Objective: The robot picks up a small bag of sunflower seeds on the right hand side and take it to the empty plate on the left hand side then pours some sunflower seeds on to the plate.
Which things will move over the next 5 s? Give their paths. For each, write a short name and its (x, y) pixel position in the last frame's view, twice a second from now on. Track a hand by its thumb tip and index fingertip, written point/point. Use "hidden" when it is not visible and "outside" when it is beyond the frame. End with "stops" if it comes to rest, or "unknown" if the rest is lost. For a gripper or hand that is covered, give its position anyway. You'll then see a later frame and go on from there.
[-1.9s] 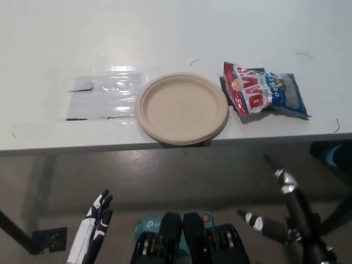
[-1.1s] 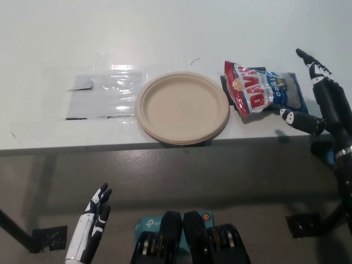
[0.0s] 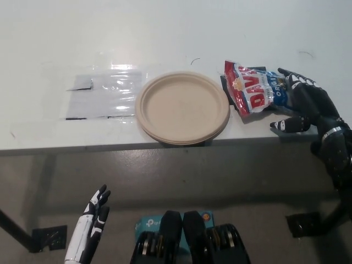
red, white and blue sunflower seed bag: (265, 91) (265, 91) (265, 91) (260, 93) (259, 94) (260, 90) (257, 75) (243, 53) (227, 53) (211, 64) (199, 71)
left white and black robot hand: (107, 207)/(105, 185) (107, 208)/(105, 186) (106, 208)/(104, 187) (104, 208)/(102, 186) (103, 207)/(101, 186) (100, 204)/(99, 182) (98, 201)/(98, 181) (98, 199)/(98, 178) (99, 194)/(98, 174) (99, 192)/(98, 172) (100, 190)/(99, 169)
right black robot hand: (271, 125)/(278, 69) (274, 125)/(282, 72) (268, 117)/(283, 73) (261, 109)/(274, 71) (263, 103)/(263, 74) (264, 101)/(273, 60) (258, 91)/(263, 50) (249, 66)/(254, 25) (235, 65)/(240, 25) (218, 75)/(220, 45) (207, 79)/(207, 55)

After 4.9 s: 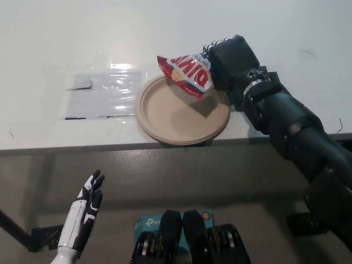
red, white and blue sunflower seed bag: (199, 70) (200, 76) (203, 72) (197, 68) (201, 57) (223, 54) (247, 55) (256, 66) (255, 81) (253, 87) (247, 88)
left white and black robot hand: (100, 190)/(99, 170) (100, 188)/(100, 167) (102, 186)/(101, 164) (103, 186)/(102, 163) (103, 186)/(102, 163) (103, 185)/(101, 163) (103, 186)/(101, 163) stops
right black robot hand: (207, 79)/(207, 54) (210, 81)/(206, 59) (213, 76)/(210, 56) (209, 67)/(201, 52) (213, 60)/(208, 39) (232, 64)/(236, 32) (250, 70)/(257, 38) (257, 82)/(265, 50) (256, 98)/(269, 54) (253, 105)/(268, 61) (250, 106)/(260, 64)

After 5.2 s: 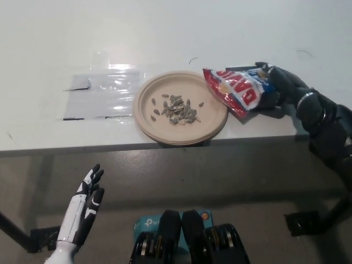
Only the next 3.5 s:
red, white and blue sunflower seed bag: (244, 89) (239, 80) (242, 83) (241, 85) stops
left white and black robot hand: (102, 188)/(98, 164) (102, 188)/(98, 164) (102, 186)/(98, 162) (101, 184)/(97, 160) (101, 184)/(97, 161) (106, 187)/(104, 166) (108, 202)/(107, 182) (110, 203)/(109, 183)
right black robot hand: (249, 107)/(256, 64) (242, 90)/(246, 56) (246, 94)/(247, 61) (255, 98)/(247, 64) (260, 124)/(253, 66) (237, 208)/(251, 133) (232, 229)/(255, 166) (229, 237)/(254, 175)

